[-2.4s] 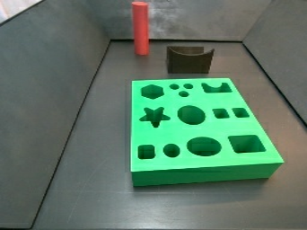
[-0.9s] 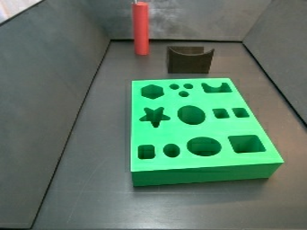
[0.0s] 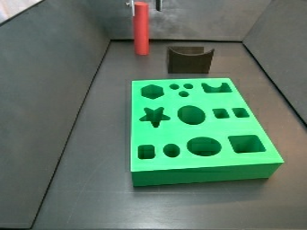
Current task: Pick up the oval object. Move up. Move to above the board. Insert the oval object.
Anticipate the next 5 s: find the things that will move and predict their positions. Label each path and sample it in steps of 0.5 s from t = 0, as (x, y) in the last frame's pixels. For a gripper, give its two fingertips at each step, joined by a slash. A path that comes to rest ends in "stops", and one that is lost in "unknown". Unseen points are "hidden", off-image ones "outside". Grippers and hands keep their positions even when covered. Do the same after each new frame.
red oval peg: (141, 28) (141, 28) (141, 28) (141, 29) (137, 25) (130, 15) (126, 6) (125, 1) (127, 3) (132, 6) (143, 11)
gripper: (158, 11)/(135, 16) (154, 17)/(132, 22) (148, 20)/(138, 23) (147, 21)/(137, 23) (147, 17)/(137, 19) outside outside outside outside outside outside

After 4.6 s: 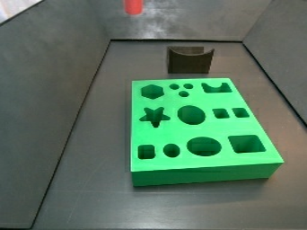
red oval peg: (133, 7) (146, 12) (151, 13) (154, 13) (159, 14) (161, 15) (160, 17) (163, 21) (172, 28) (175, 34) (178, 35)

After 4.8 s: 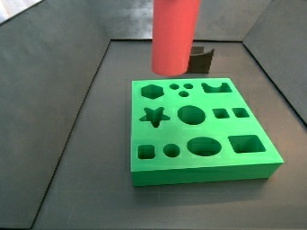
red oval peg: (174, 35) (184, 35) (193, 36) (201, 42) (210, 61) (218, 81) (218, 90) (216, 97) (214, 104) (211, 112) (208, 119)
gripper: outside outside outside (199, 24)/(195, 15) (206, 61)/(199, 50) (221, 80)/(211, 67) (226, 92)/(214, 79) (220, 96)/(209, 82) (215, 100)/(206, 86) (210, 107)/(203, 93) (201, 121)/(195, 103)

